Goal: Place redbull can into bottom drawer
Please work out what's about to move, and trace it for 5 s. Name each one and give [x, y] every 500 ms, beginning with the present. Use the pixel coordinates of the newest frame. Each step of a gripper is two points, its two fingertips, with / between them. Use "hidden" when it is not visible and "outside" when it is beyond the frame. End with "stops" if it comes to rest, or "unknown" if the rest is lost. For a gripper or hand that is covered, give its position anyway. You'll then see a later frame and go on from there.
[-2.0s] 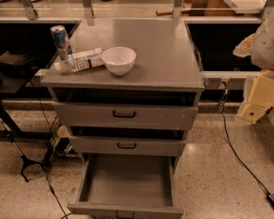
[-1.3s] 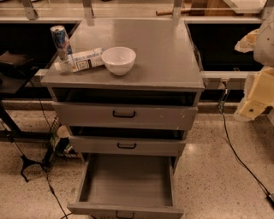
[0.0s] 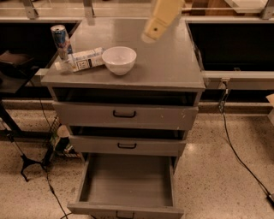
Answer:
robot gripper with yellow fingers: [148, 39]/[153, 0] [128, 38]/[135, 0] [122, 38]/[128, 0] [106, 50]/[112, 2] [88, 56]/[97, 7] [69, 55]/[84, 14] [53, 51]/[74, 18] [43, 56]/[65, 24] [39, 56]/[61, 27] [38, 54]/[59, 30] [41, 52]/[56, 34]

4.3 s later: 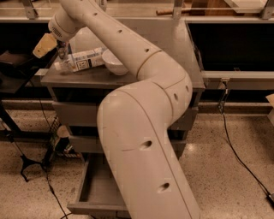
Red Bull can: [62, 43] [58, 43] [54, 43] [52, 42] [57, 37] [68, 21] [75, 19] [79, 29] [85, 55] [97, 80] [111, 105]
robot gripper with yellow fingers: [36, 55]/[60, 29] [40, 53]/[57, 33] [43, 50]/[54, 36] [47, 47]/[54, 37] [51, 42]/[59, 33] [61, 26]/[70, 17] [68, 25]/[77, 13] [72, 38]/[81, 23] [80, 65]/[87, 48] [92, 91]/[98, 73] [106, 116]/[112, 98]

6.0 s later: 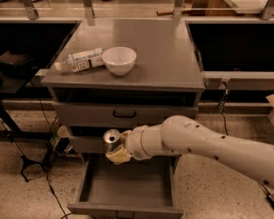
Red Bull can: [114, 147] [114, 150] [116, 152] [112, 156] [109, 160] [109, 162] [106, 163] [101, 168] [95, 176] [94, 180] hidden
robot gripper with yellow fingers: [108, 157]/[115, 140] [109, 159]/[115, 144] [111, 161]/[117, 147] [109, 165]/[115, 151] [106, 169]/[112, 155] [106, 170]/[112, 157] [103, 171]/[109, 158] [98, 175]/[103, 163] [92, 184]/[98, 171] [90, 188]/[97, 175] [90, 188]/[97, 176]

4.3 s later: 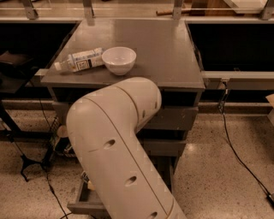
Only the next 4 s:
robot gripper with yellow fingers: [90, 188]/[97, 175] [90, 188]/[97, 176] [91, 189]/[97, 177] [91, 190]/[97, 178] [92, 191]/[98, 179] [91, 191]/[98, 179] [90, 195]/[99, 176] [90, 199]/[102, 173] [96, 198]/[107, 172]

